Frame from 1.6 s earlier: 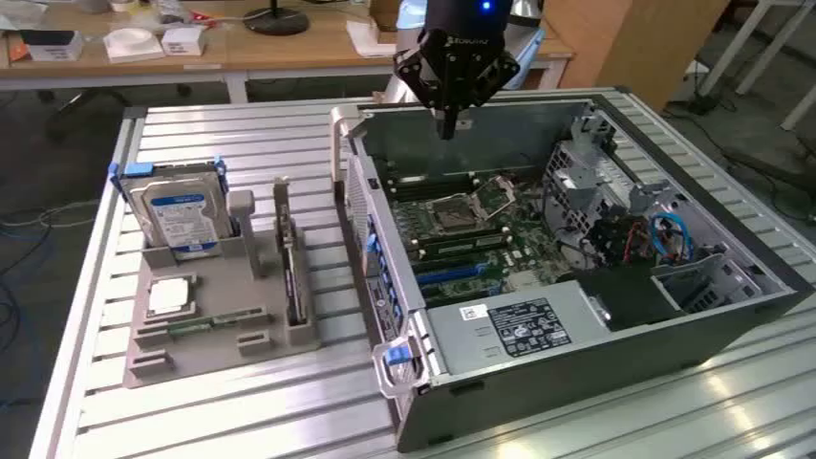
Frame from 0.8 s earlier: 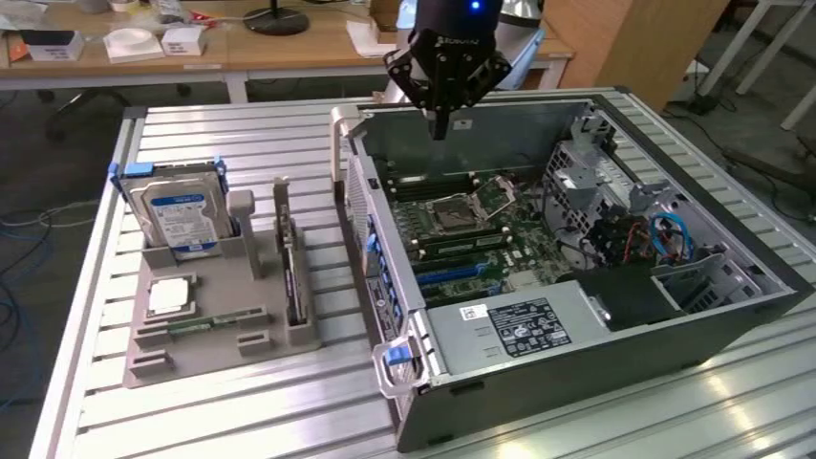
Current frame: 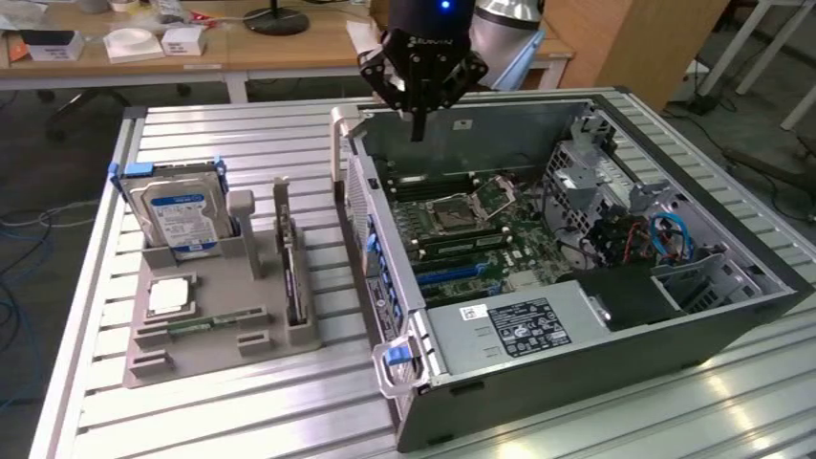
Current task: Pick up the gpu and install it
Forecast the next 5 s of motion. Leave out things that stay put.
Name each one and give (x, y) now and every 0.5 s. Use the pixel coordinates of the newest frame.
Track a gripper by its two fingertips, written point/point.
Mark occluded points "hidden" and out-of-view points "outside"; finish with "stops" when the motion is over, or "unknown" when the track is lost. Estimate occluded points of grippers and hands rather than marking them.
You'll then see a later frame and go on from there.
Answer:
gripper: (412, 139)/(412, 139) (397, 140)/(397, 140) (381, 141)/(381, 141) (361, 143)/(361, 143) (342, 145)/(342, 145) (322, 147)/(322, 147) (302, 149)/(302, 149) (283, 151)/(282, 151) (269, 152)/(269, 152) stops

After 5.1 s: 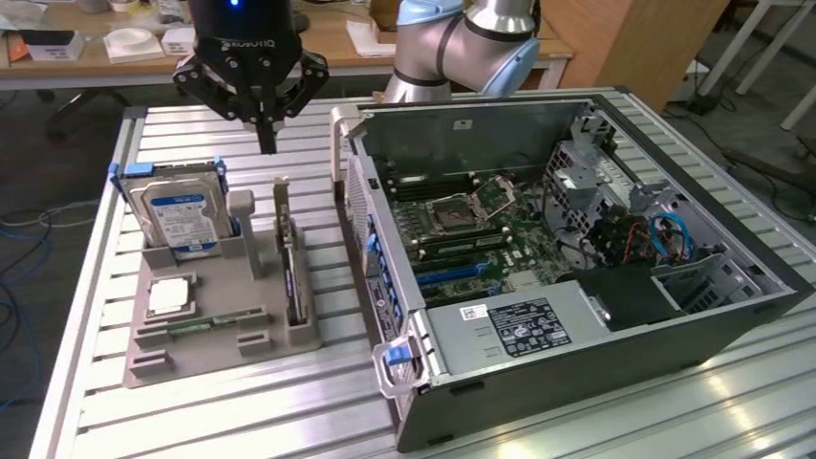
gripper: (269, 152)/(269, 152) (270, 152)/(268, 152) (282, 151)/(255, 153) (290, 150)/(245, 153) (286, 154)/(241, 158) (285, 161)/(242, 165) (287, 171)/(243, 176) (289, 184)/(245, 189) (290, 192)/(247, 198) (291, 202)/(248, 208) (293, 213)/(250, 219)

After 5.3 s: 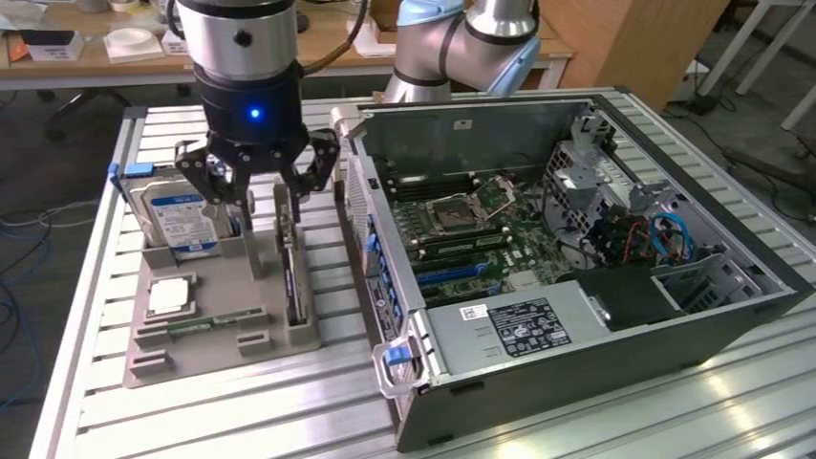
gripper: (294, 219)/(251, 225) (295, 230)/(253, 237) (297, 240)/(255, 247) (298, 246)/(257, 252) (302, 251)/(261, 257) (304, 256)/(263, 262) (305, 261)/(265, 267) (305, 265)/(266, 272) (306, 270)/(267, 276) stops

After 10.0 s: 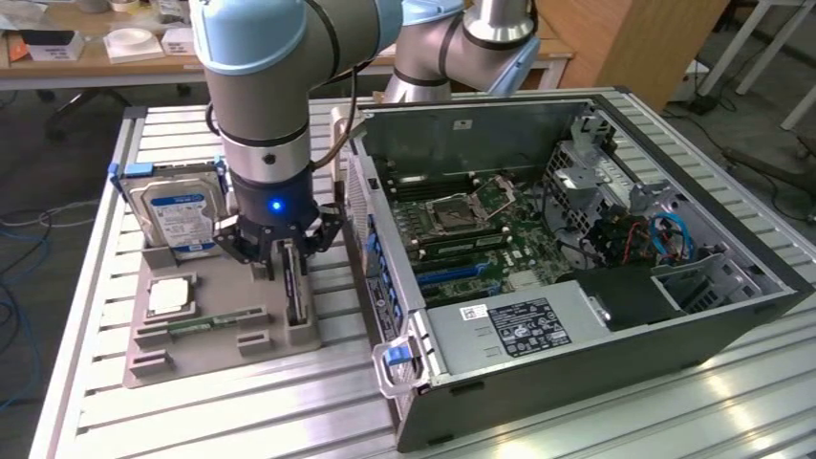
graphics card: (291, 272) (291, 272) (291, 272) (291, 272) (291, 272) (291, 271) (291, 271) (291, 270) (291, 269) (288, 260) (286, 250)
gripper: (302, 272)/(273, 277) (302, 272)/(273, 277) (299, 273)/(277, 277) (301, 274)/(279, 277) (301, 274)/(279, 277) (297, 274)/(283, 277) (297, 274)/(283, 277) (297, 274)/(283, 277) (296, 272)/(283, 274) (295, 261)/(280, 263) (293, 251)/(279, 253)

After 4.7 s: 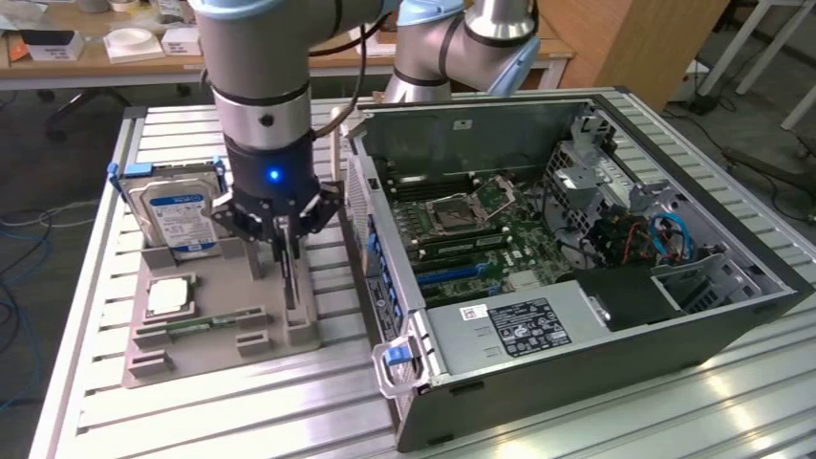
graphics card: (287, 256) (285, 246) (283, 234) (281, 221) (278, 205) (278, 191) (281, 178) (284, 166) (292, 157) (309, 153) (324, 151)
gripper: (294, 257)/(280, 259) (292, 246)/(278, 248) (290, 233)/(275, 235) (288, 219)/(273, 221) (286, 204)/(270, 206) (284, 188)/(267, 190) (282, 171)/(264, 173) (284, 157)/(266, 159) (298, 153)/(280, 155) (313, 149)/(295, 151) (327, 147)/(310, 149)

